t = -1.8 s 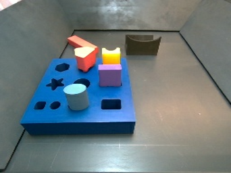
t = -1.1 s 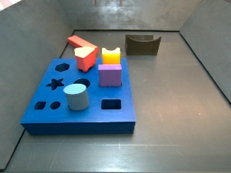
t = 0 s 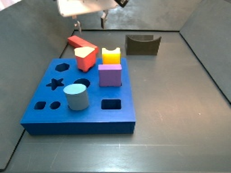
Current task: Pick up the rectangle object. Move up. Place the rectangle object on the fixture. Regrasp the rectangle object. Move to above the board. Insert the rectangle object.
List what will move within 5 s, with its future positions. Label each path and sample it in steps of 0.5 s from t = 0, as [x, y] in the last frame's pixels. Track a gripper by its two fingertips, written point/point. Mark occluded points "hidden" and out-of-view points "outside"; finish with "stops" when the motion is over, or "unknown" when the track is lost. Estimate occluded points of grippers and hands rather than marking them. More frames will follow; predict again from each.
red rectangular block: [83, 45] [83, 45] [83, 45] [83, 45] [83, 45] [83, 45] [82, 45] [82, 41] [81, 34] [80, 25] [79, 15]
gripper: [103, 28]/[83, 33] [97, 38]/[81, 44] [90, 44]/[76, 52] [89, 43]/[76, 51] [89, 43]/[76, 51] [86, 46]/[80, 49] [85, 45]/[79, 49] [85, 42]/[79, 45] [84, 34]/[77, 37] [84, 27]/[77, 30] [82, 16]/[74, 18]

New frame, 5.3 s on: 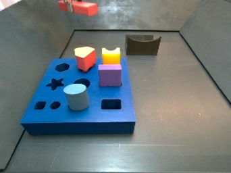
red rectangular block: [78, 8] [83, 0] hidden hidden hidden [115, 0] [120, 1] [129, 1] [137, 2] [143, 2] [145, 10]
gripper: [81, 8]/[73, 10] outside/[74, 0] outside outside outside outside/[108, 0] [128, 2]/[116, 3] [136, 3]/[124, 4] [144, 4]/[133, 5] [150, 4]/[139, 5] [150, 15]/[140, 15]

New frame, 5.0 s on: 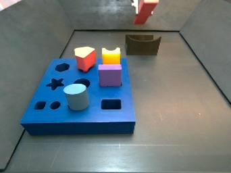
red rectangular block: [145, 10] [145, 26] [145, 37] stops
gripper: [150, 15]/[140, 15] [149, 33]/[139, 32] [149, 41]/[139, 40] [156, 35]/[135, 35] [160, 20]/[136, 20] [168, 4]/[141, 2] outside outside outside outside outside

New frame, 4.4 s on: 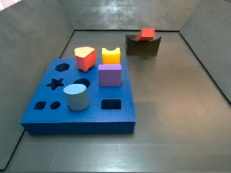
red rectangular block: [144, 37] [144, 37] [144, 37] [144, 37] [144, 37] [144, 36] [145, 32] hidden hidden hidden hidden
gripper: outside outside outside outside [161, 19]/[136, 19] [157, 35]/[135, 36] [152, 28]/[142, 27] [154, 7]/[142, 5] outside outside outside

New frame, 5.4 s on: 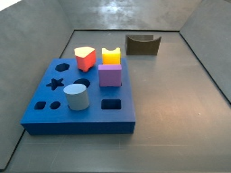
red rectangular block: hidden [110, 1] [109, 4] [104, 15] [99, 26] [88, 34] [75, 40] [87, 42] [105, 43] [116, 56] [113, 70]
light blue oval peg: [77, 97] [77, 97] [77, 97] [77, 97] [77, 97] [74, 97] [71, 98] stops
gripper: outside outside outside outside outside [109, 26]/[84, 29] [89, 28]/[63, 30] [102, 26]/[75, 28] [120, 28]/[93, 29] [132, 41]/[107, 42] [130, 63]/[107, 64]

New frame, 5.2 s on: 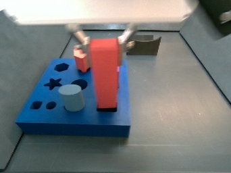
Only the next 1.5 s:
red rectangular block: [106, 72] [100, 83] [100, 88] [111, 82]
blue shape-sorting board: [78, 96] [77, 96] [77, 96] [82, 93]
light blue oval peg: [72, 98] [70, 98] [70, 98] [77, 95]
gripper: [117, 64]/[95, 65] [111, 75]/[88, 76] [112, 81]/[89, 82] [123, 73]/[102, 74]

